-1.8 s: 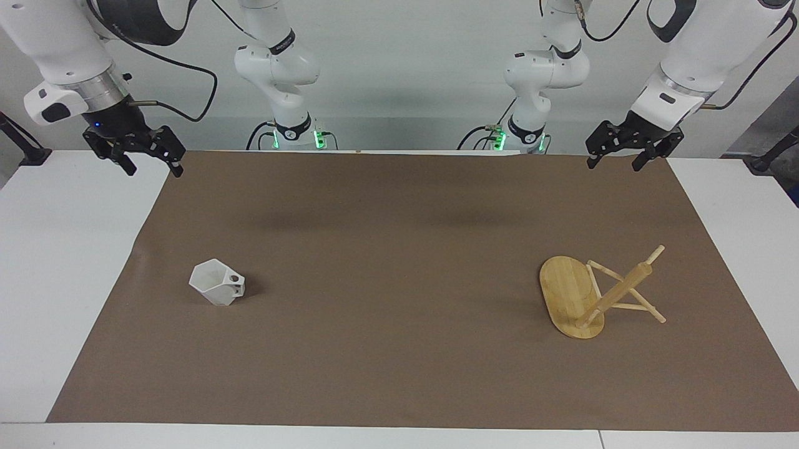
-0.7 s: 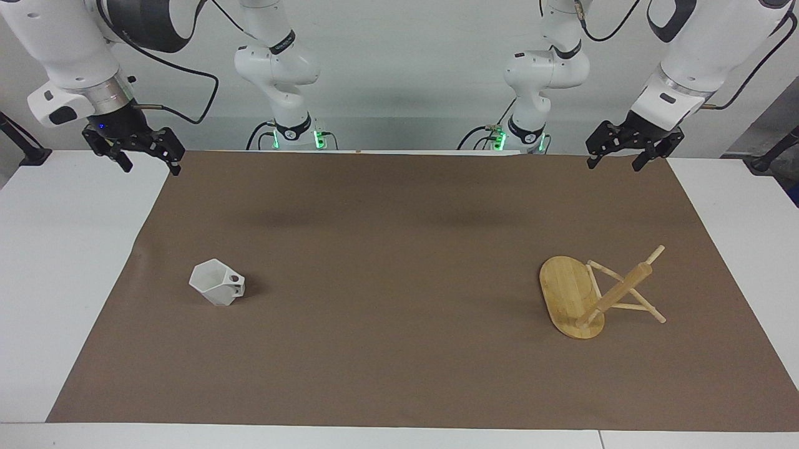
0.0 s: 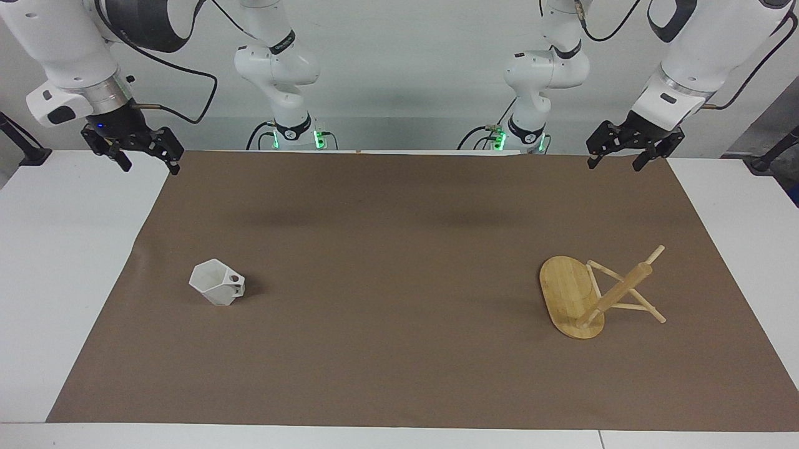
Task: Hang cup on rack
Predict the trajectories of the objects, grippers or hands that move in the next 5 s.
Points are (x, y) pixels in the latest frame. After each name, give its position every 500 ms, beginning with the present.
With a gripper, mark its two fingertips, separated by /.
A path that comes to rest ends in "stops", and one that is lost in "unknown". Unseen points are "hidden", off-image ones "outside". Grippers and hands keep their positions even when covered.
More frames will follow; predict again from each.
white faceted cup: (217, 282) (217, 282) (217, 282) (217, 282) (217, 282) (217, 282) (217, 282) (214, 283) (219, 277) (269, 256) (358, 219)
robot's right gripper: (130, 169)/(175, 172) (133, 168)/(177, 171) (130, 170)/(176, 173) (144, 204)/(187, 207) (161, 247)/(201, 249) (167, 270)/(206, 272) (170, 278)/(208, 279) (185, 281)/(197, 282) (198, 278)/(200, 278) (243, 257)/(245, 257) (339, 228)/(341, 227)

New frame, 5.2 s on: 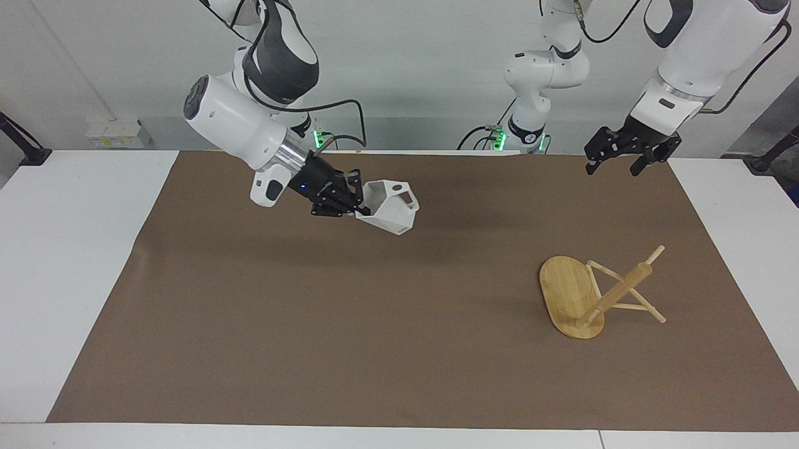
white faceted cup: (387, 207) (465, 169) (496, 156) (498, 155) (496, 157) (494, 157) (495, 157) (501, 159) (519, 178) (547, 225) (569, 269)
robot's left gripper: (592, 171)/(633, 171) (574, 183)/(603, 175) (547, 188)/(561, 169) (535, 199)/(531, 168) (521, 193)/(512, 158) (514, 187)/(504, 151) (511, 186)/(503, 161) (514, 186)/(505, 161) (534, 198)/(520, 173) (569, 249)/(545, 227) (581, 272)/(555, 255)
robot's right gripper: (368, 216)/(369, 215) (447, 180)/(449, 179) (476, 167)/(477, 166) (477, 166)/(479, 165) (476, 167)/(477, 166) (473, 169)/(475, 168) (473, 169)/(475, 168) (473, 169)/(477, 166) (454, 181)/(482, 158) (390, 219)/(426, 201) (270, 253)/(308, 247)

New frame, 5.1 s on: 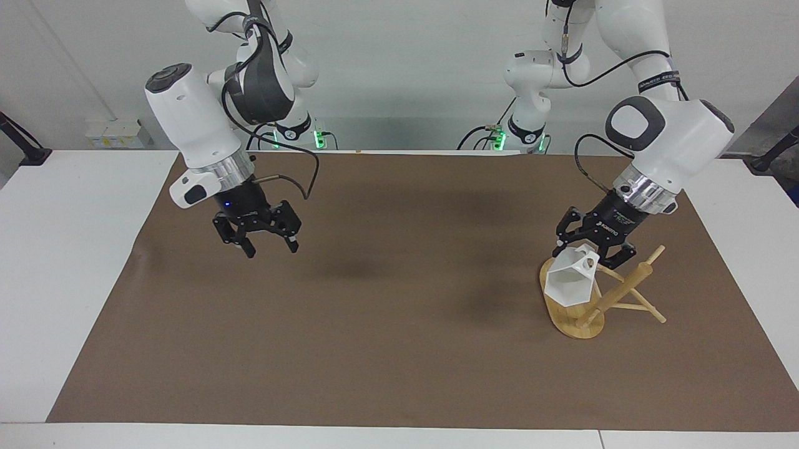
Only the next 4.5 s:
white faceted cup: (572, 276) (581, 279) (589, 285) (597, 296) stops
robot's left gripper: (585, 273)/(558, 257) (589, 275)/(563, 262) (600, 268)/(572, 254) (612, 243)/(575, 219) (605, 209)/(574, 179) (593, 199)/(589, 174) (602, 192)/(626, 180) (614, 176)/(658, 177) (616, 163)/(662, 168) (614, 161)/(661, 168)
robot's right gripper: (253, 255)/(293, 251) (190, 247)/(232, 250) (158, 214)/(202, 221) (136, 206)/(179, 216) (118, 202)/(161, 213) (122, 180)/(165, 191) (145, 178)/(189, 184) stops

